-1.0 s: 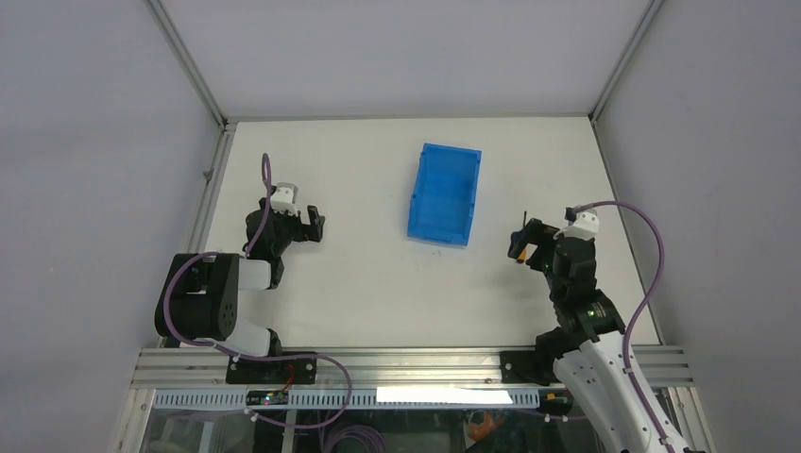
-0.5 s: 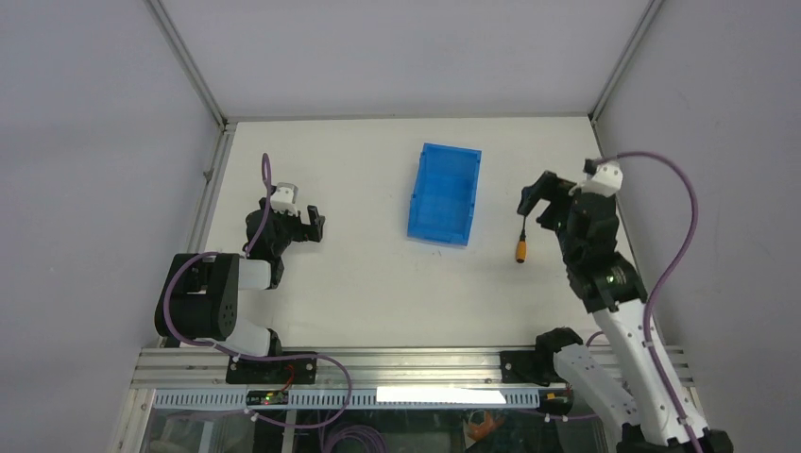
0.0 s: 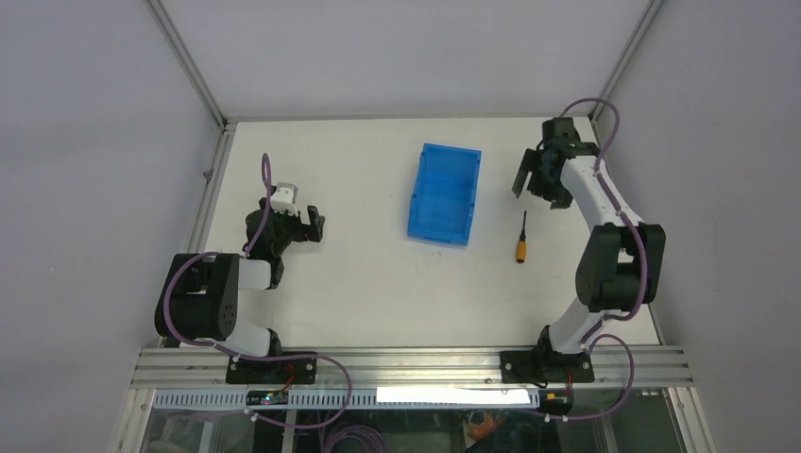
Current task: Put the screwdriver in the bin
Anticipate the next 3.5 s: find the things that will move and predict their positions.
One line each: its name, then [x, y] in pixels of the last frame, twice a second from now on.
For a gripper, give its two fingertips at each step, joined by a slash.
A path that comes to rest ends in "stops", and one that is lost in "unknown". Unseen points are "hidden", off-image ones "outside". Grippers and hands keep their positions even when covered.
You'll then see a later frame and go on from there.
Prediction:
orange-handled screwdriver: [522, 239] [522, 239] [535, 197] [457, 156] [442, 203] stops
robot's right gripper: [520, 194]/[551, 204] [518, 247]/[525, 249] [533, 203]/[537, 204] [458, 162]/[463, 162] [440, 213]/[445, 213] [434, 216]/[446, 216] [431, 178]/[467, 180] [481, 196]/[518, 201]

